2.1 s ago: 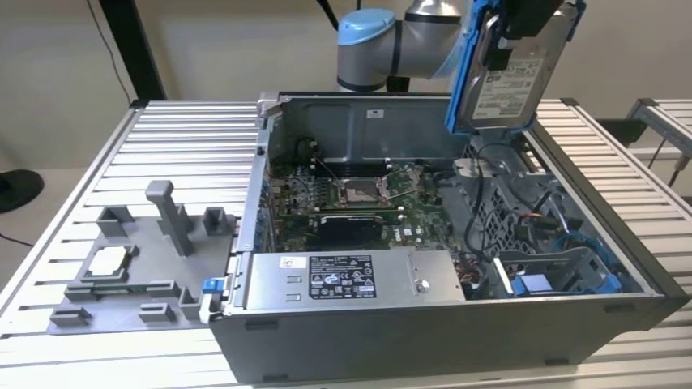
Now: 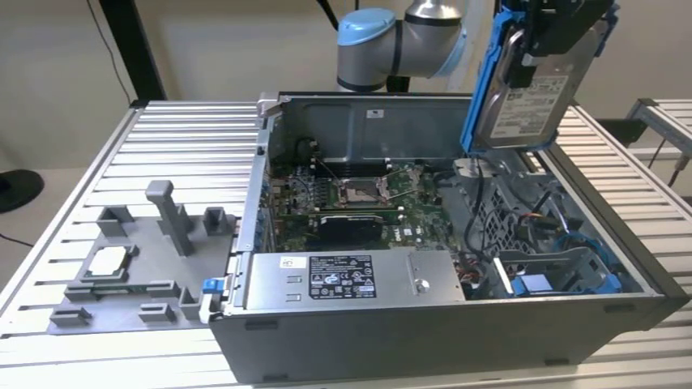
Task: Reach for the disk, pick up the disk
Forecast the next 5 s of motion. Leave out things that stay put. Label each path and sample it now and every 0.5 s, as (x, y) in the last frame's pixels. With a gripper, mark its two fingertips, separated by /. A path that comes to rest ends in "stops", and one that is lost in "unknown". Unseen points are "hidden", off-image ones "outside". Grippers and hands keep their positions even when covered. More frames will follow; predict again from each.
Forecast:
hard drive in blue caddy: (535, 79) (542, 86) (549, 94) (556, 101) (563, 109) (570, 118) (578, 127) (585, 136) (593, 144) (602, 152) (612, 160)
robot gripper: (519, 88)/(516, 76) (526, 95)/(522, 83) (532, 102)/(528, 90) (539, 110)/(535, 97) (546, 118)/(541, 105) (554, 128)/(549, 114) (562, 137)/(557, 124) (571, 147)/(565, 133) (581, 156)/(574, 142) (591, 165)/(584, 150) (603, 174)/(595, 158)

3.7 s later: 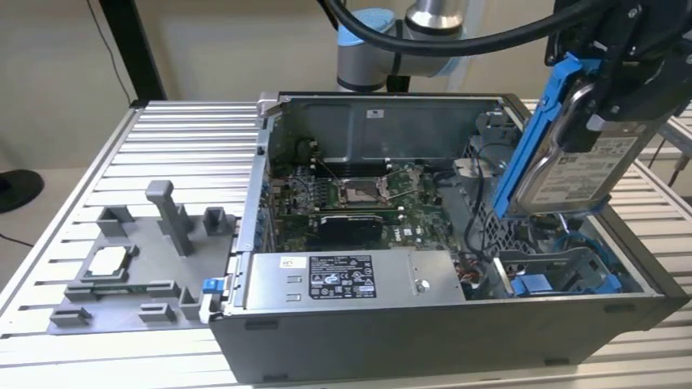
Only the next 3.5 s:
hard drive in blue caddy: (588, 139) (597, 147) (605, 155) (617, 163) (627, 169) (632, 171) stops
robot gripper: (574, 151)/(568, 137) (585, 160)/(578, 145) (596, 168)/(588, 153) (609, 177)/(601, 162) (620, 184)/(612, 168) (626, 187)/(617, 171) stops

